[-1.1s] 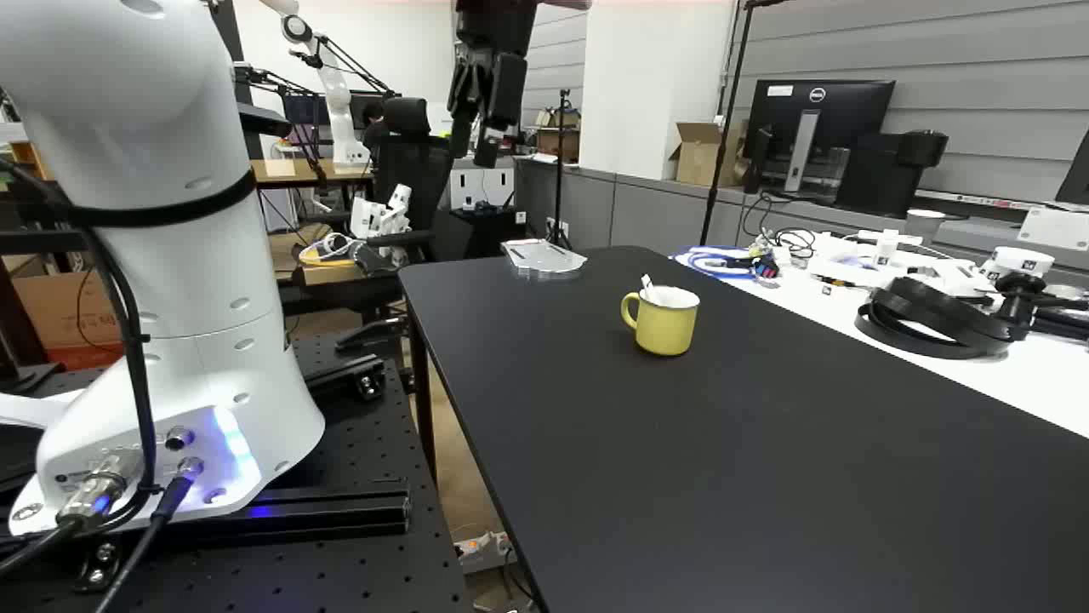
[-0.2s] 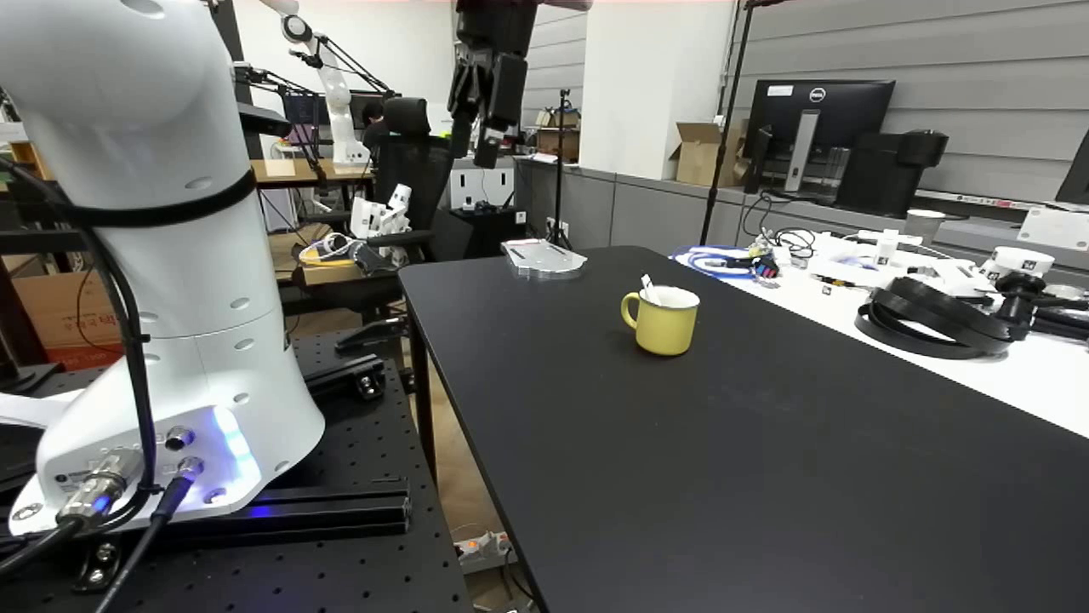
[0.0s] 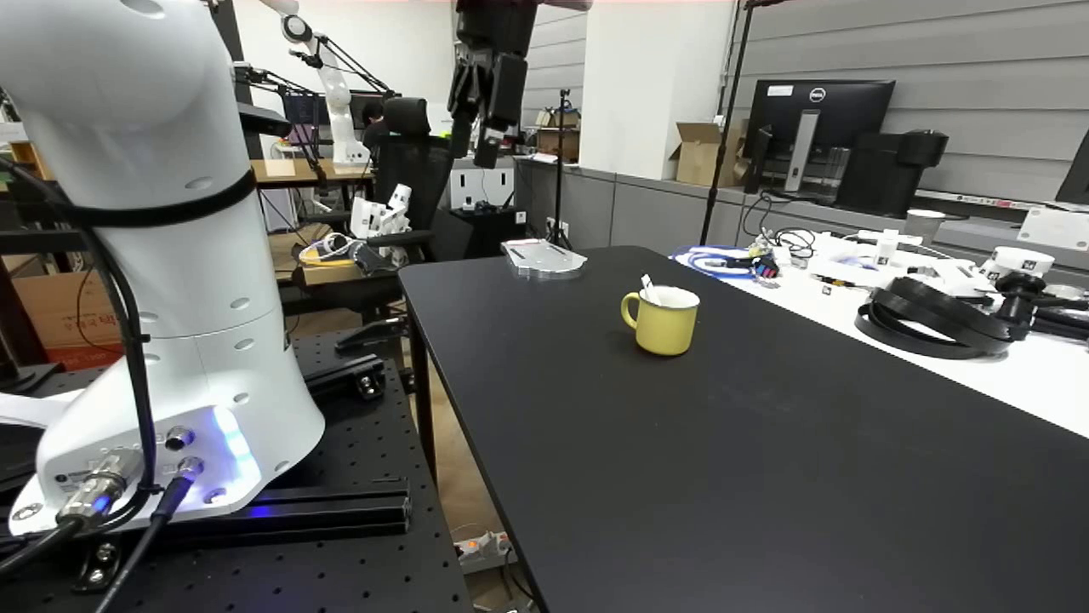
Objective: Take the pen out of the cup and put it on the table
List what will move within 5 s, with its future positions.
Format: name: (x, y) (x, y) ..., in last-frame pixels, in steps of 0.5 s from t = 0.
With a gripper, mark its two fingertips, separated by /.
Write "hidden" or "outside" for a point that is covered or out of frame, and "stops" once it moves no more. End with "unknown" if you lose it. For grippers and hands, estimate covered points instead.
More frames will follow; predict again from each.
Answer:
gripper: (486, 166)/(461, 155) (522, 183)/(496, 169) (618, 212)/(592, 191) (684, 222)/(675, 197) (697, 249)/(705, 227) (658, 269)/(679, 256) (648, 264)/(674, 256) (643, 270)/(670, 264) (641, 276)/(668, 271) (636, 281)/(651, 279) (637, 284)/(643, 283)

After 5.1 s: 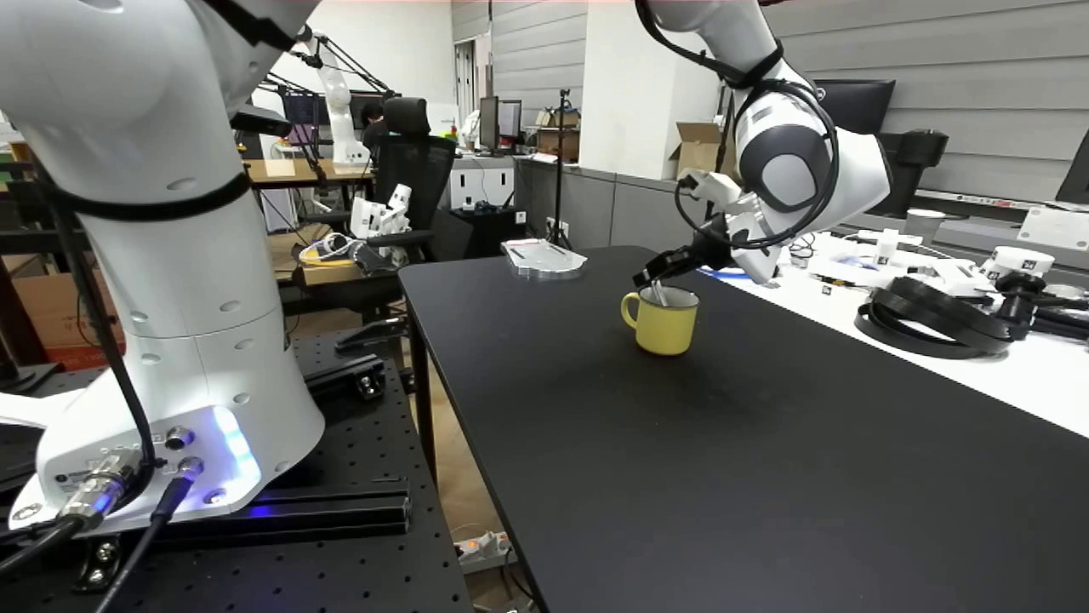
white and black pen: (665, 310) (665, 310) (665, 310) (669, 307) (676, 275) (693, 246) (753, 258) (824, 320) (833, 410) (801, 462) (798, 464)
gripper: (636, 284)/(644, 282) (637, 285)/(658, 282) (640, 285)/(648, 284) (642, 282)/(646, 282) (652, 252)/(655, 251) (654, 207)/(657, 206) (705, 223)/(708, 221) (773, 304)/(776, 302) (768, 394)/(771, 390) (752, 418)/(763, 406) (781, 343)/(800, 318)

